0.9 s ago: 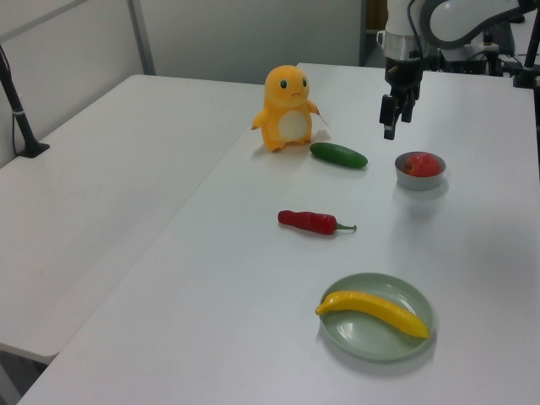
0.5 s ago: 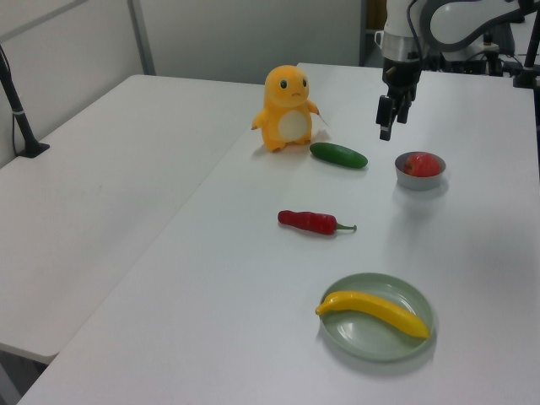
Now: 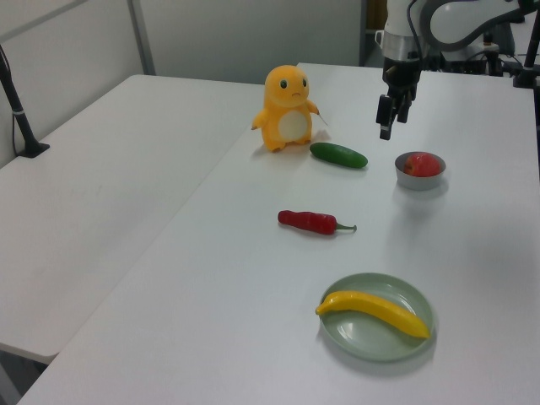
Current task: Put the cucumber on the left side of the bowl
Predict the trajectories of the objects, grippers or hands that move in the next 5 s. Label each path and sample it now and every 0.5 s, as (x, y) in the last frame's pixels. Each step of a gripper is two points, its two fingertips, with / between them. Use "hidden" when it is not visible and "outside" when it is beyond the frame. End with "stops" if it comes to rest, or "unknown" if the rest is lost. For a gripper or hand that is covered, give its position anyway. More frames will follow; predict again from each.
green cucumber: (338, 155) (338, 155) (338, 155) (338, 155) (338, 155) (338, 155) (340, 149) (336, 149) (357, 150) (396, 167) (412, 179)
gripper: (401, 124)/(386, 140) (392, 130)/(377, 146) (375, 147)/(358, 162) (370, 136)/(350, 149) (367, 133)/(347, 145) (362, 144)/(341, 157) (353, 151)/(343, 158) (348, 152)/(339, 159) (370, 151)/(362, 160) (413, 166)/(407, 177) (428, 178)/(423, 189)

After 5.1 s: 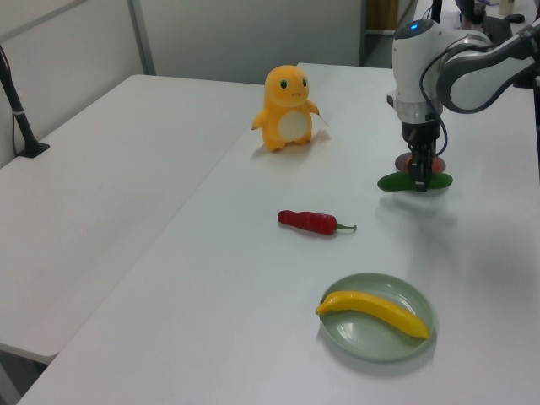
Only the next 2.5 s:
green cucumber: (414, 181) (412, 199) stops
gripper: (428, 178)/(423, 190) (430, 170)/(420, 193) (403, 138)/(388, 158) (388, 97)/(367, 111) (395, 101)/(378, 116) (398, 105)/(380, 121)

